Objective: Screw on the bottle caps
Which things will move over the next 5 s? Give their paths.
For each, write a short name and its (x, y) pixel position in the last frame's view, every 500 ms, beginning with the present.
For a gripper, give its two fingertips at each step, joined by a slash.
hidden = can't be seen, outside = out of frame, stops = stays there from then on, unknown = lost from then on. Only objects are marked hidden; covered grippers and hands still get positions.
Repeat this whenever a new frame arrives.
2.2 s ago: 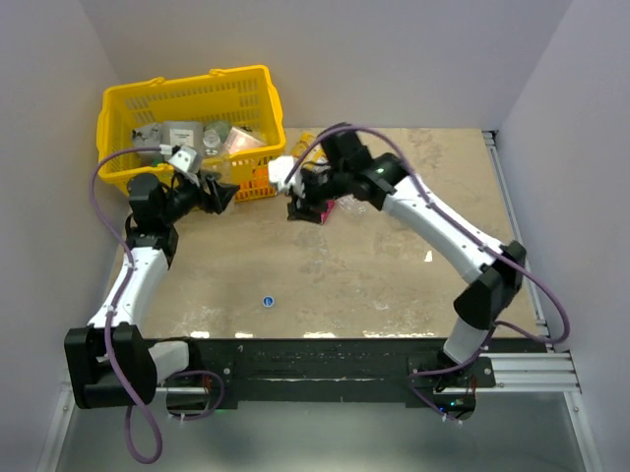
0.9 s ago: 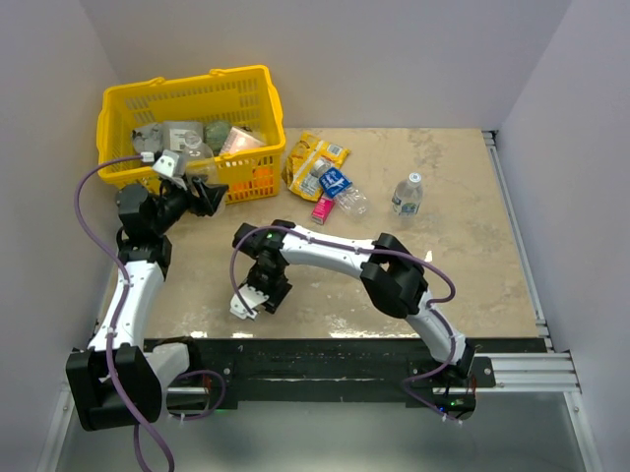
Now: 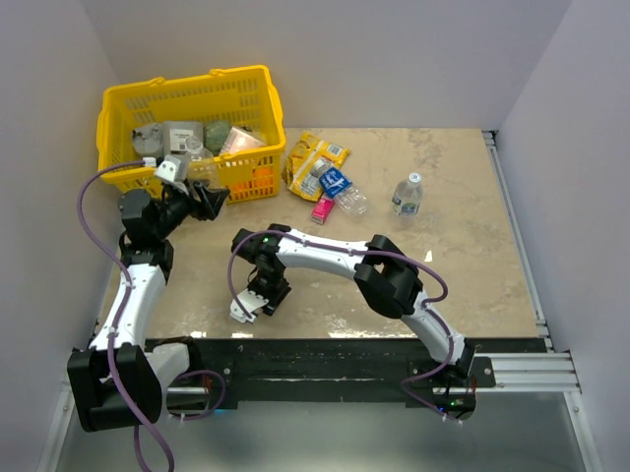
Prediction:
clear unlabelled bottle: (204, 176) (204, 176) (221, 191) (246, 221) (266, 249) (269, 246) (270, 246) (270, 245) (268, 243) (265, 236) (263, 233)
robot's left gripper: (210, 181)/(228, 189) (210, 183)/(228, 190) (211, 183)/(229, 191) (266, 227)/(271, 248) (283, 247)/(284, 269) (287, 238)/(287, 260) (286, 239)/(287, 261) (287, 237)/(288, 259) (284, 234)/(288, 256) (279, 223)/(287, 243) (267, 215)/(279, 231)
robot's right gripper: (275, 306)/(263, 299) (273, 306)/(262, 300) (272, 307)/(264, 302) (313, 231)/(306, 219) (314, 249)/(305, 239) (308, 255)/(299, 246) (302, 250)/(294, 241) (299, 245)/(291, 235) (297, 239)/(290, 229) (289, 222)/(286, 210) (271, 206)/(274, 196)

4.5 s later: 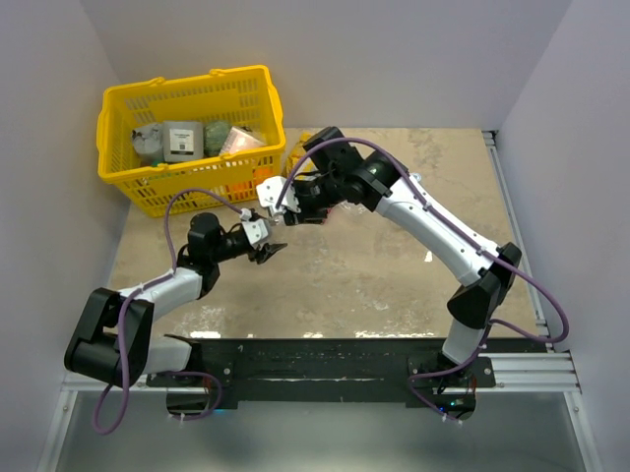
robot's left gripper: (279, 223)/(287, 243) (267, 215)/(279, 231) (263, 219)/(277, 233) (269, 221)/(280, 237) (281, 236)/(284, 256) (282, 239)/(283, 260) (282, 240)/(283, 261) (267, 231)/(276, 248) (261, 225)/(271, 242) (275, 223)/(282, 242) (284, 235)/(285, 255)
robot's right gripper: (289, 222)/(286, 210) (271, 206)/(274, 196) (267, 209)/(274, 193) (310, 216)/(313, 187) (299, 242)/(282, 215) (299, 247)/(283, 225) (294, 242)/(285, 231) (286, 226)/(287, 216) (286, 219)/(291, 213) (314, 208)/(316, 182) (315, 237)/(301, 214)

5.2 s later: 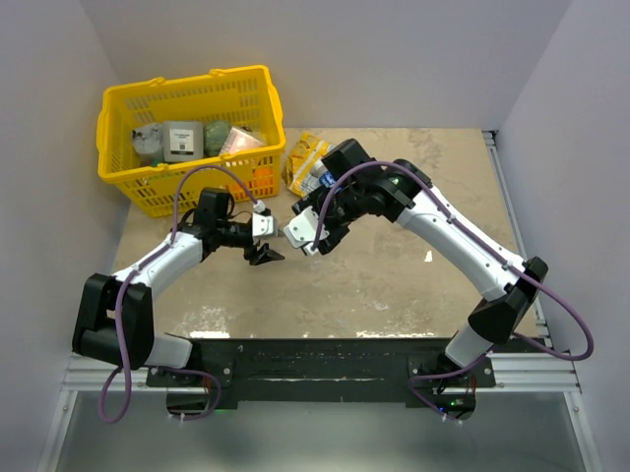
blue and white cap: hidden hidden hidden (298, 216) (302, 219) (309, 224) hidden (297, 217) (294, 208) (299, 209) hidden
robot's left gripper: (284, 236)/(285, 256) (285, 235)/(285, 256) (285, 236)/(285, 256) (265, 223)/(275, 240) (262, 218)/(272, 235) (285, 232)/(287, 252) (287, 236)/(288, 256) (280, 229)/(285, 248) (259, 215)/(270, 231) (271, 221)/(279, 239) (285, 236)/(287, 255)
robot's right gripper: (315, 235)/(300, 214) (310, 235)/(297, 218) (303, 235)/(296, 226) (298, 217)/(302, 212) (290, 196)/(298, 185) (328, 244)/(318, 219) (318, 236)/(308, 220) (299, 219)/(297, 211) (294, 211)/(297, 207) (316, 189)/(320, 169) (319, 238)/(306, 215)

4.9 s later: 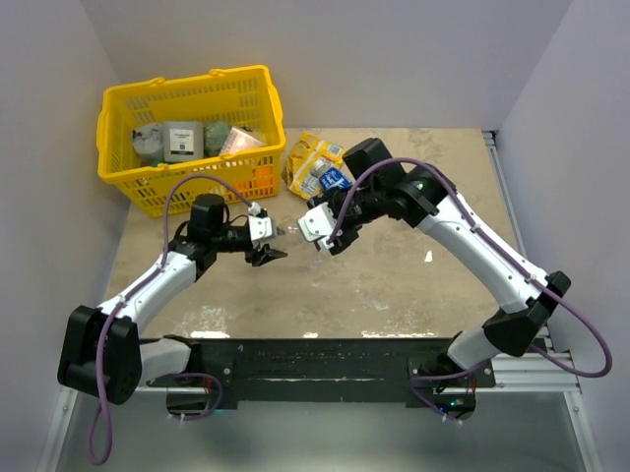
clear unlabelled bottle: (271, 237) (271, 239) (271, 239) (271, 238) (271, 236) (271, 233) (270, 219) (268, 206) (269, 202) (273, 201) (286, 209)
blue and white cap: hidden hidden hidden hidden hidden hidden (300, 197) (292, 180) (282, 170) hidden hidden
robot's left gripper: (285, 234)/(287, 253) (287, 237)/(288, 256) (287, 237)/(289, 257) (286, 236)/(288, 255) (287, 232)/(289, 251) (287, 230)/(289, 249) (272, 216)/(283, 231) (265, 208)/(277, 221) (271, 210)/(283, 219) (280, 211)/(289, 221) (233, 204)/(258, 217)
robot's right gripper: (320, 239)/(308, 215) (314, 239)/(301, 220) (309, 239)/(301, 227) (310, 237)/(303, 223) (311, 235)/(304, 219) (310, 231)/(304, 219) (300, 202)/(303, 196) (308, 186)/(317, 181) (286, 176)/(300, 164) (271, 176)/(276, 171) (277, 182)/(282, 174)

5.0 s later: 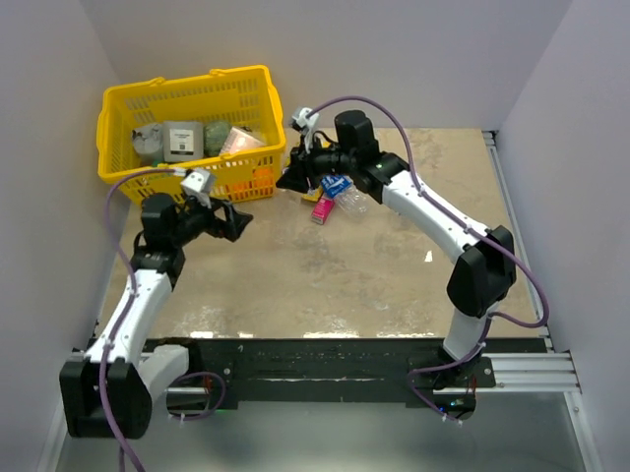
clear unlabelled bottle: (286, 209) (278, 222) (273, 229) stops
blue-labelled bottle: (340, 187) (340, 187) (340, 187) (340, 187) hidden (340, 187) (340, 187) (341, 188) (340, 187) (330, 177) (320, 173)
robot's left gripper: (224, 202)/(251, 215) (192, 196)/(224, 206) (195, 200)/(226, 208) (196, 199)/(227, 207) (200, 199)/(229, 207) (202, 197)/(231, 206) (203, 197)/(232, 207) (205, 199)/(233, 208) (205, 199)/(233, 208) (219, 180)/(244, 196) (262, 138)/(277, 160)
robot's right gripper: (277, 183)/(281, 175) (257, 207)/(260, 197) (257, 211)/(260, 201) (257, 216)/(262, 201) (250, 205)/(261, 180) (306, 145)/(331, 124) (311, 180)/(333, 158) (317, 182)/(337, 162) (325, 183)/(336, 172) (314, 168)/(324, 156) (314, 171)/(322, 157)

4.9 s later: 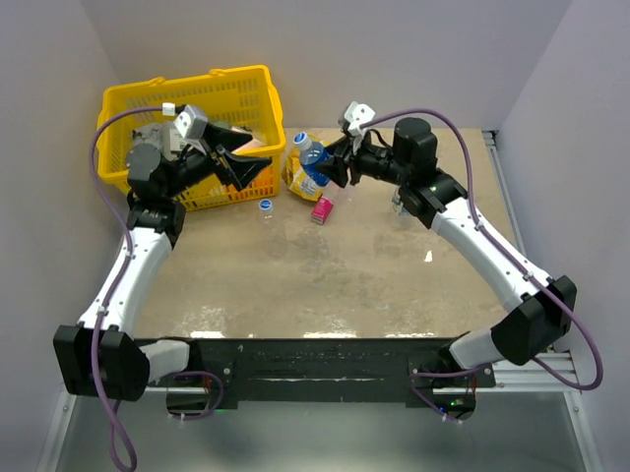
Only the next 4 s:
blue-labelled bottle: (322, 169) (311, 182) (309, 186) (330, 209) (345, 245) (349, 259) (348, 258) stops
robot's left gripper: (253, 137)/(270, 159) (290, 147)/(300, 166) (301, 151)/(306, 159) (323, 166)/(327, 176) (367, 231)/(367, 244) (365, 239)/(366, 250) (365, 238)/(366, 249) (360, 231)/(362, 254) (358, 225)/(363, 259)
robot's right gripper: (315, 165)/(324, 151) (305, 176)/(312, 162) (302, 181)/(309, 166) (370, 139)/(405, 112) (390, 109)/(432, 90) (377, 115)/(415, 95) (374, 118)/(410, 98) stops

